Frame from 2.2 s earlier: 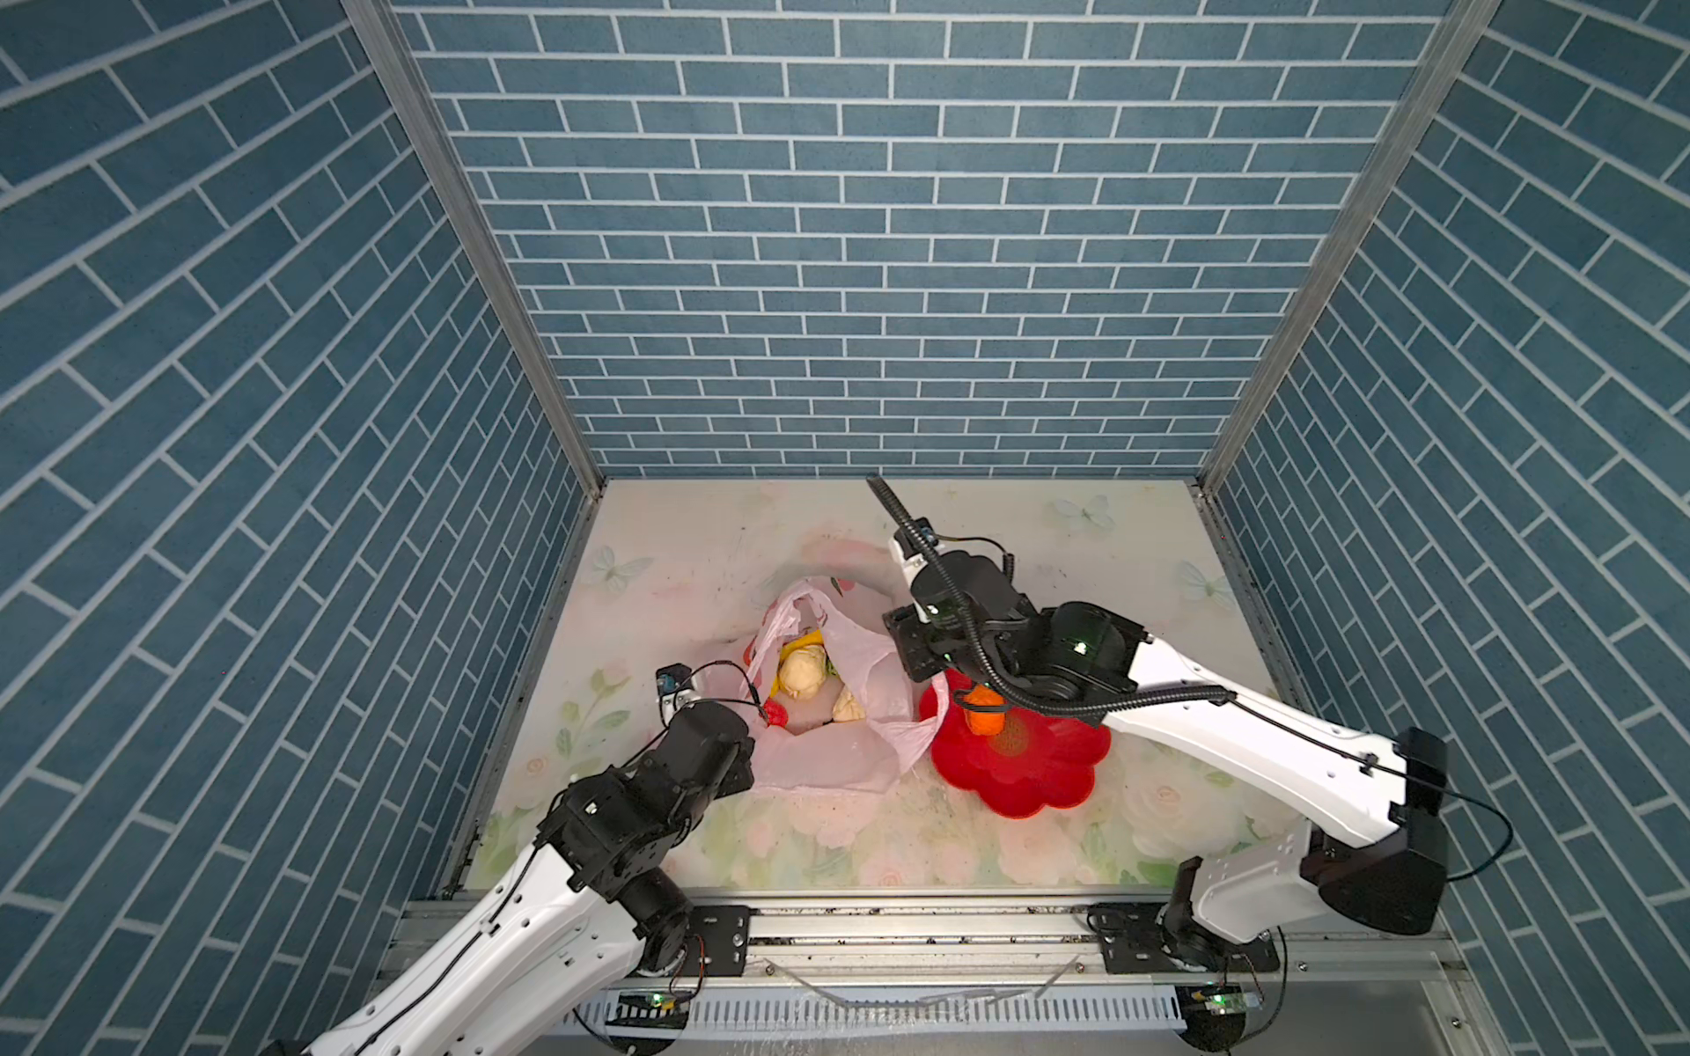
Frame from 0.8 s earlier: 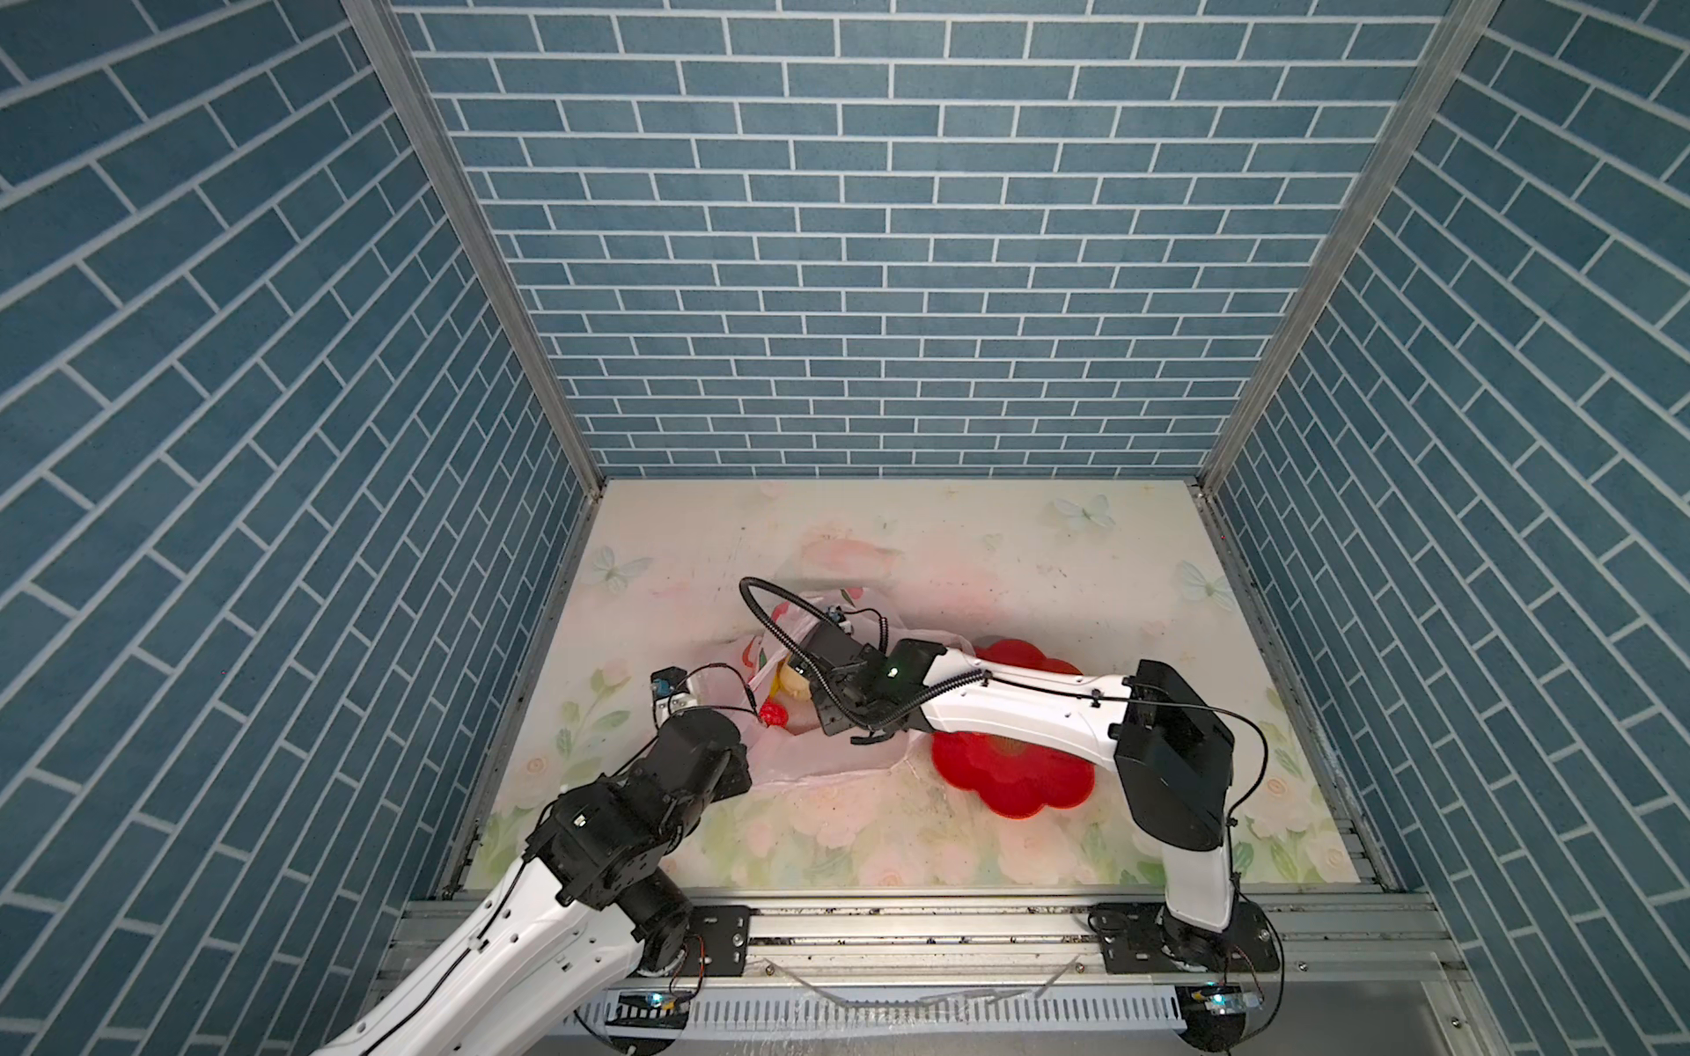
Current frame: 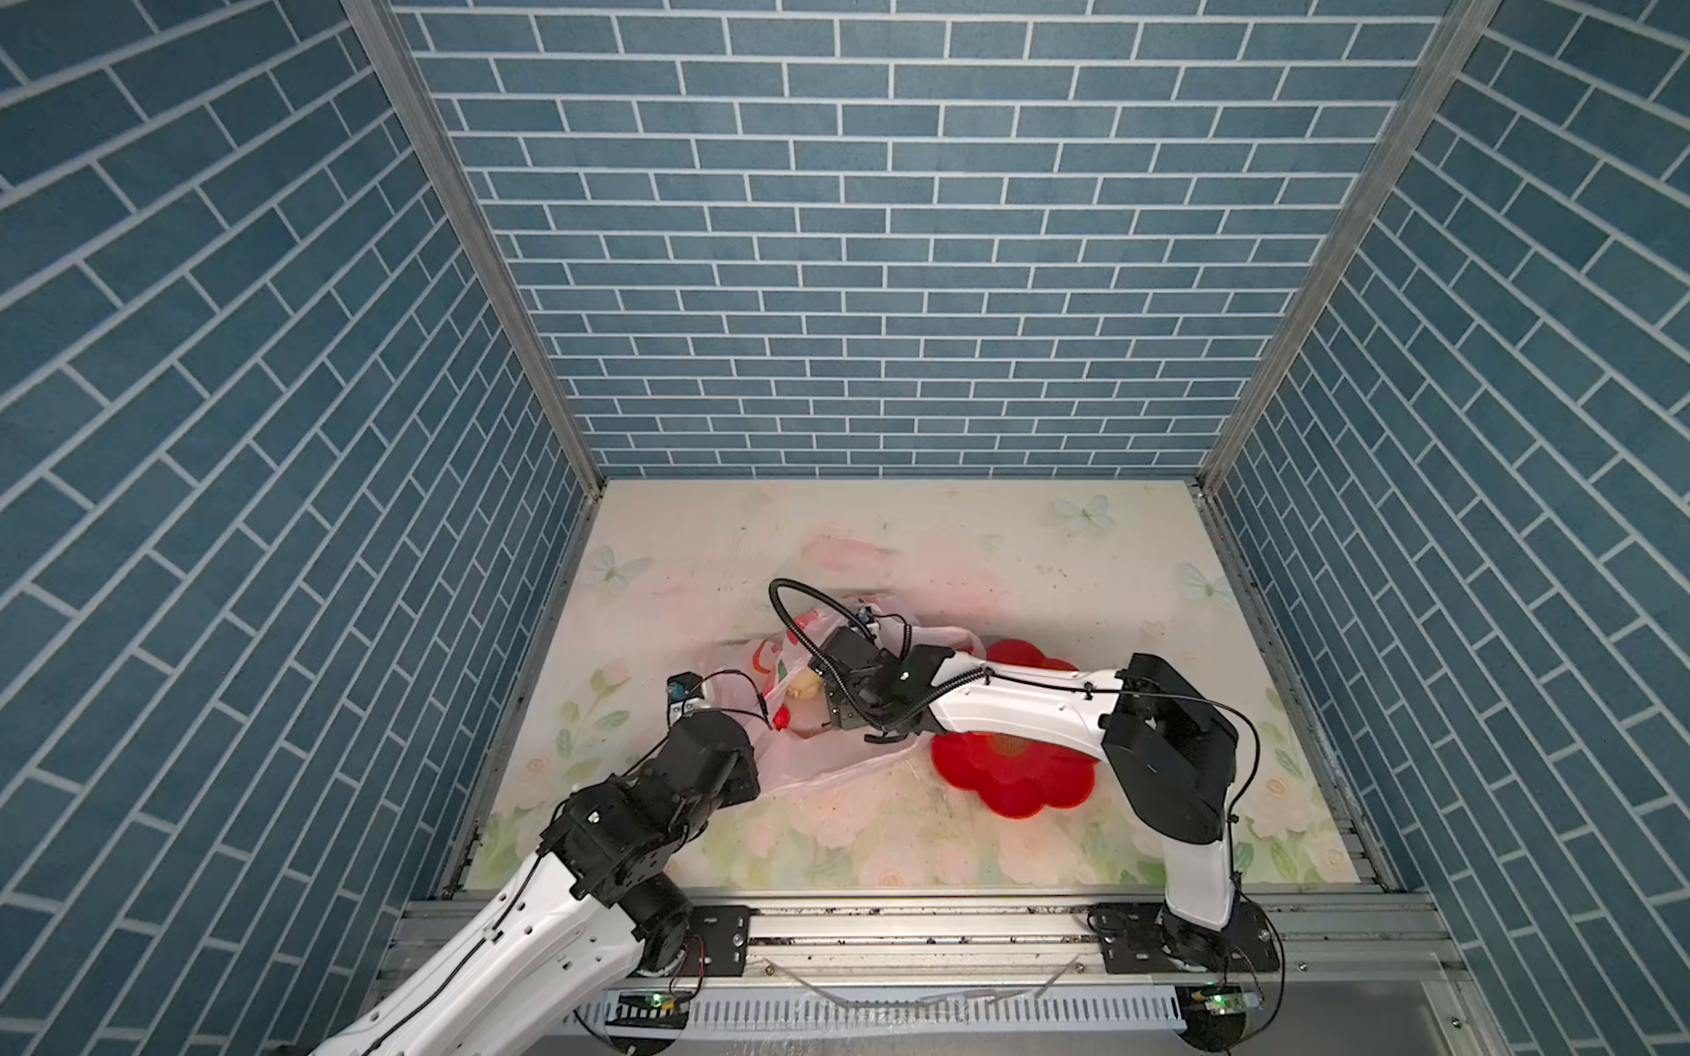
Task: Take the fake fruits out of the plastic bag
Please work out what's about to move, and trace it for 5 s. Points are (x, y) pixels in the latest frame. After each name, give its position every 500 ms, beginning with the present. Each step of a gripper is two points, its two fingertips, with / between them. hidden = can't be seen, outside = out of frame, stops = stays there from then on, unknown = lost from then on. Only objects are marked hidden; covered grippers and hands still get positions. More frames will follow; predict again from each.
pink plastic bag: (835, 692) (832, 693) (829, 694) (829, 694) (836, 690) (845, 681) (848, 678) (850, 671) (855, 657) stops
beige pear: hidden hidden hidden hidden (848, 700) (848, 697) (848, 694) (845, 686) (835, 678) (827, 671) (865, 628)
robot's left gripper: (740, 750)/(741, 750) (743, 756)/(745, 755) (744, 755)/(746, 755) (744, 755)/(745, 755) (741, 755)/(743, 754) (736, 745)/(737, 744) (733, 745)/(735, 744) (731, 744)/(732, 743) (726, 707)/(728, 707) stops
robot's right gripper: (838, 695)/(887, 684) (827, 684)/(876, 675) (833, 687)/(878, 679) (834, 685)/(873, 679) (837, 684)/(874, 677) (839, 675)/(875, 666) (834, 671)/(870, 660) (833, 661)/(868, 649) (819, 662)/(853, 648) (809, 658)/(842, 641) (811, 638)/(844, 619)

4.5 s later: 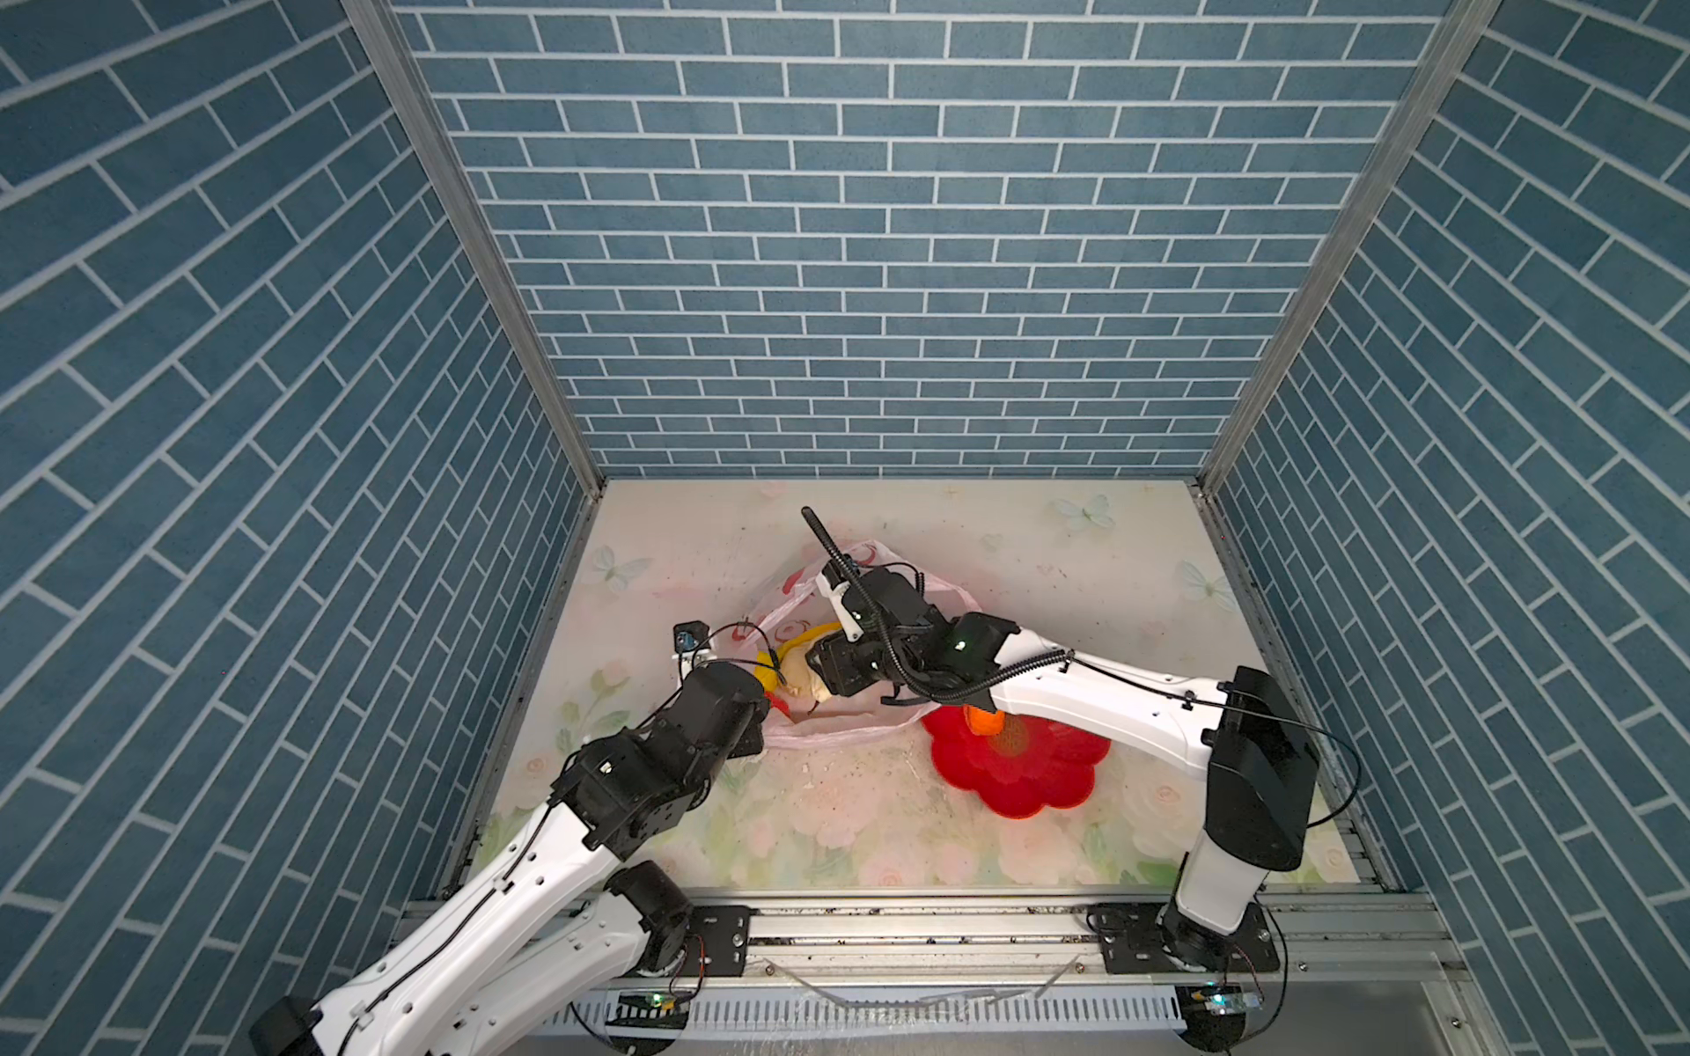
beige pear: (827, 671) (865, 628) (928, 593) hidden (1051, 723) (1042, 729) stops
robot's left gripper: (731, 698)/(732, 698) (729, 702)/(731, 702) (728, 705)/(730, 705) (725, 710)/(727, 710) (724, 712)/(726, 712) (724, 712)/(726, 712) (724, 712)/(725, 711) (723, 711)/(725, 711) (723, 711)/(724, 711) (735, 732)/(737, 731) (738, 731)/(740, 731)
robot's right gripper: (809, 658)/(842, 641) (811, 638)/(844, 619) (909, 579)/(948, 561) (1052, 637)/(1095, 631) (1050, 697)/(1089, 694) (1033, 718)/(1070, 717) (1020, 723)/(1056, 721) (1013, 720)/(1055, 718) (1026, 687)/(1072, 687) (951, 614)/(986, 602) (805, 666)/(831, 648)

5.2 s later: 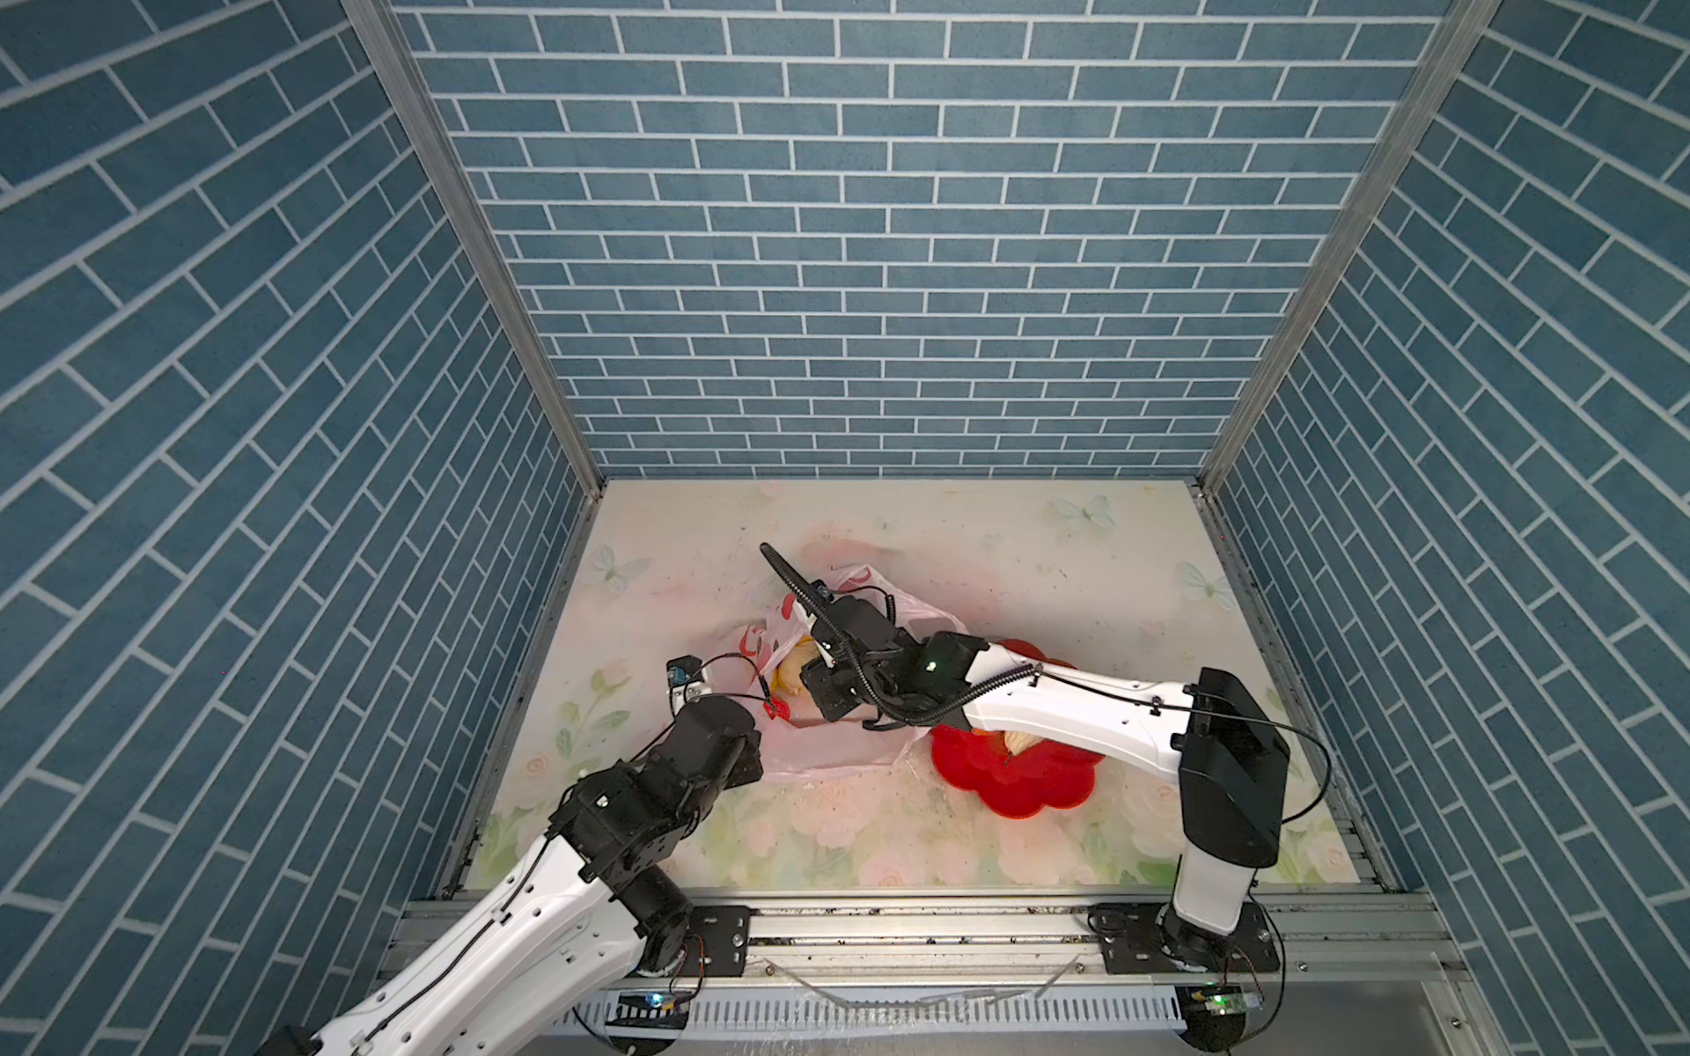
green bumpy fruit: hidden hidden hidden hidden hidden hidden (832, 665) (839, 653) (900, 632) (1017, 633) (1039, 653)
robot's right gripper: (803, 677)/(828, 661) (818, 661)/(860, 644) (819, 640)/(866, 628) (823, 641)/(869, 632) (828, 645)/(863, 640) (825, 652)/(859, 646) (815, 671)/(850, 659) (820, 659)/(855, 645) (870, 629)/(908, 614) (1011, 623)/(1054, 617) (1031, 656)/(1072, 654)

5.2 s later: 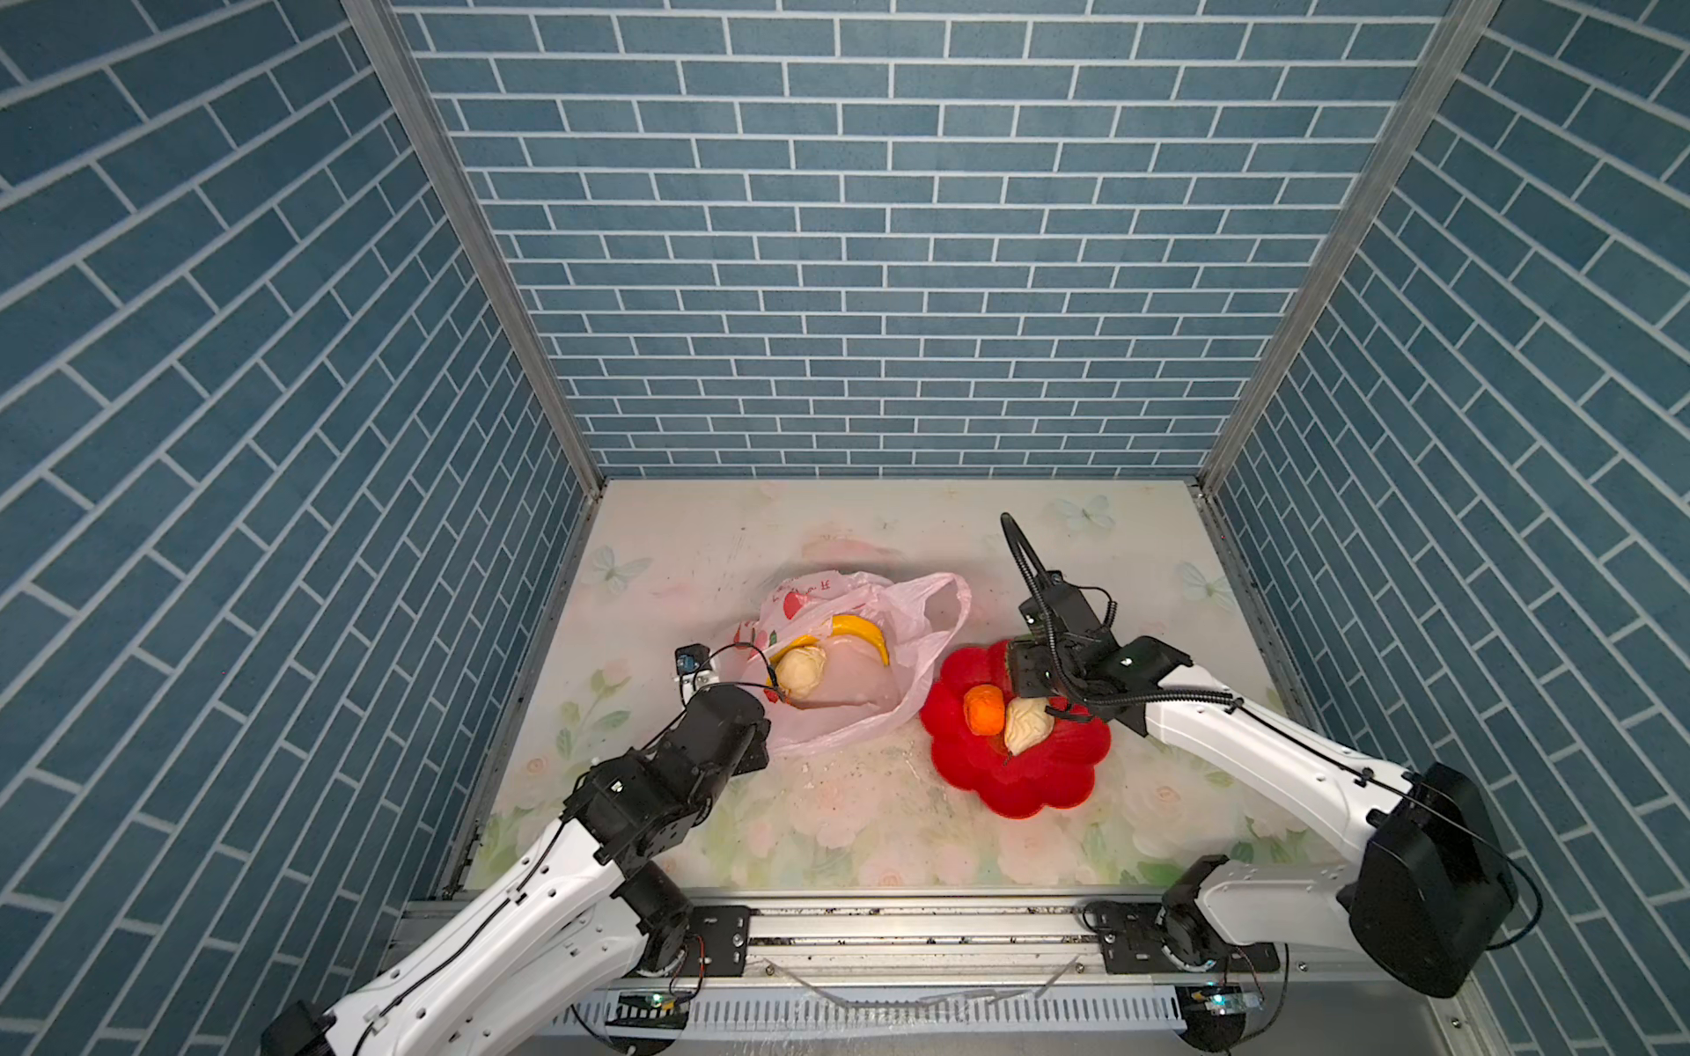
robot's right gripper: (1013, 660)/(1052, 657) (997, 664)/(1034, 662) (997, 675)/(1034, 673) (998, 680)/(1034, 678) (996, 680)/(1036, 679) (995, 682)/(1041, 680) (1016, 665)/(1060, 664) (937, 621)/(980, 606) (786, 668)/(818, 643) (784, 709)/(807, 692) (795, 700)/(830, 684)

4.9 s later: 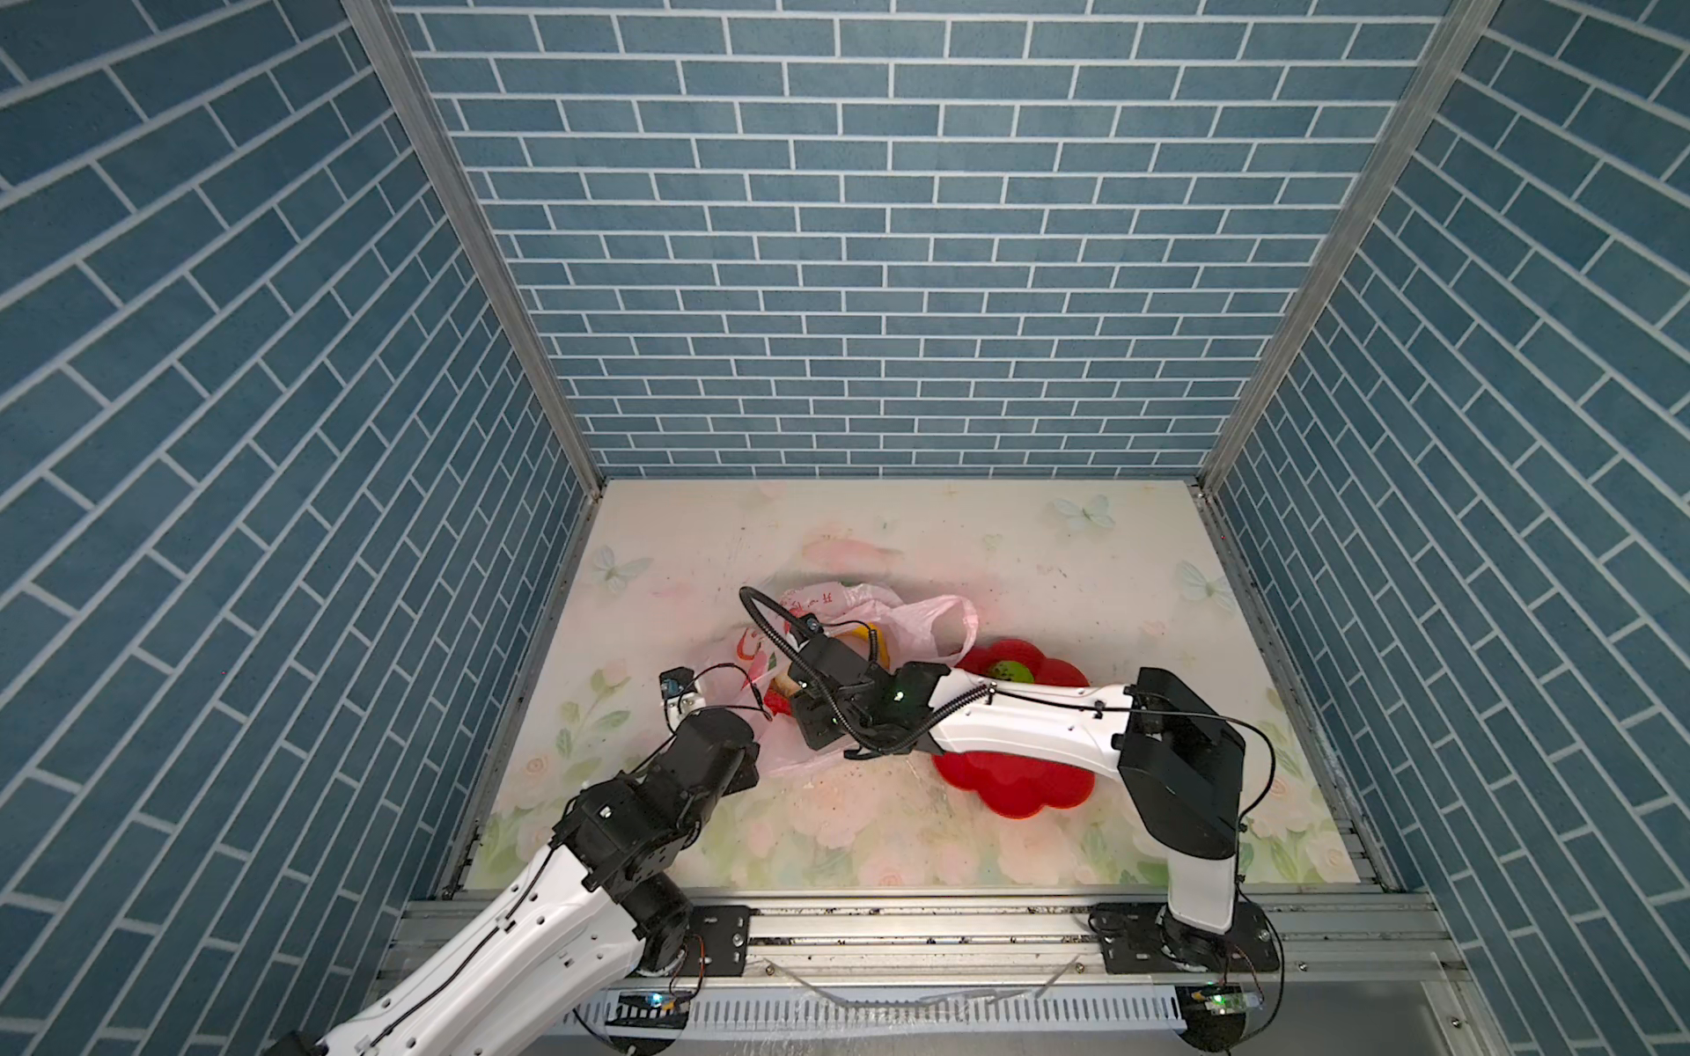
round cream fruit: (800, 676) (798, 678) hidden hidden hidden (811, 676) (812, 670) (806, 676) (804, 688) (841, 666) (929, 644)
robot's right gripper: (794, 708)/(823, 693) (793, 669)/(838, 663) (778, 663)/(824, 664) (777, 665)/(820, 668) (776, 660)/(813, 664) (794, 663)/(828, 667) (803, 652)/(837, 656) (789, 668)/(823, 668) (791, 693)/(823, 684) (806, 677)/(837, 662) (945, 619)/(983, 606)

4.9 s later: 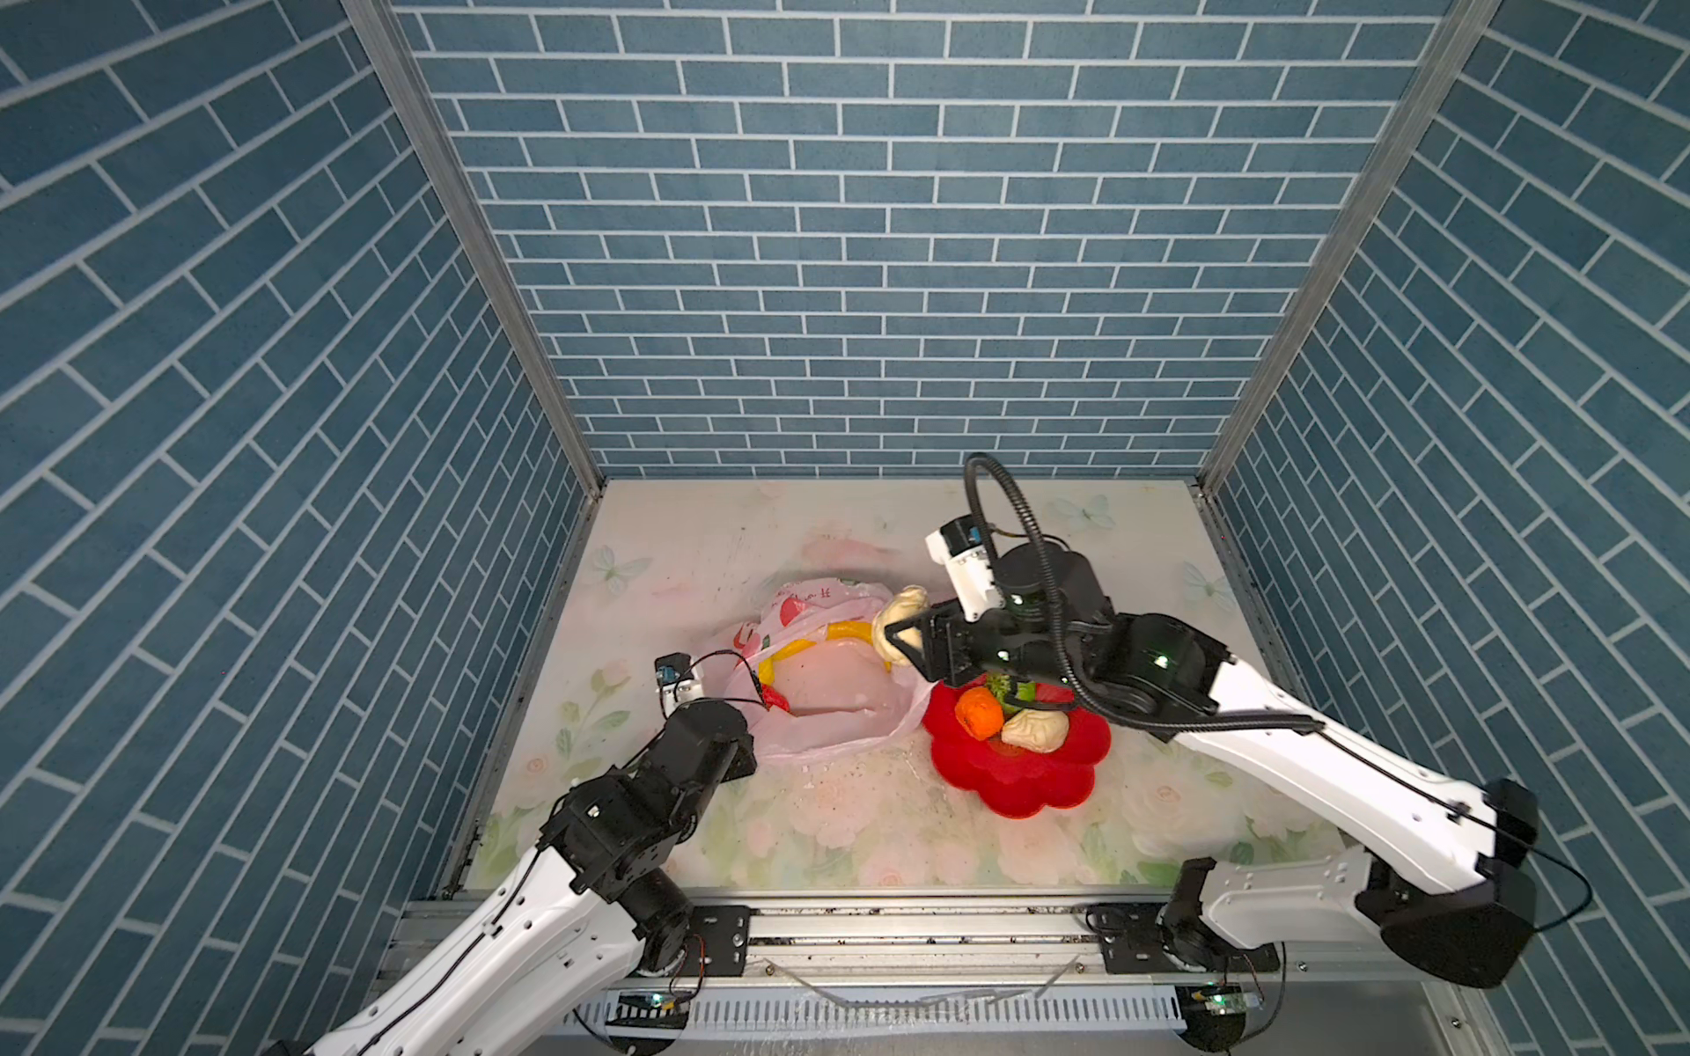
round cream fruit: (900, 628) (1007, 689) (1016, 742) (1007, 763) stops
robot's left gripper: (727, 718)/(729, 718) (728, 717)/(729, 717) (726, 718)/(728, 718) (725, 717)/(727, 717) (725, 717)/(727, 717) (725, 717)/(727, 717) (729, 719)/(730, 718) (735, 724)/(736, 723) (732, 748)/(734, 748) (720, 746)/(722, 745) (714, 756)/(716, 755)
robot's right gripper: (889, 630)/(924, 615) (1013, 678)/(1054, 672) (1003, 742)/(1042, 741) (989, 758)/(1028, 758) (987, 765)/(1026, 766) (980, 765)/(1029, 766) (981, 743)/(1031, 742) (920, 644)/(948, 631) (809, 702)/(827, 689) (784, 712)/(805, 698) (755, 701)/(792, 685)

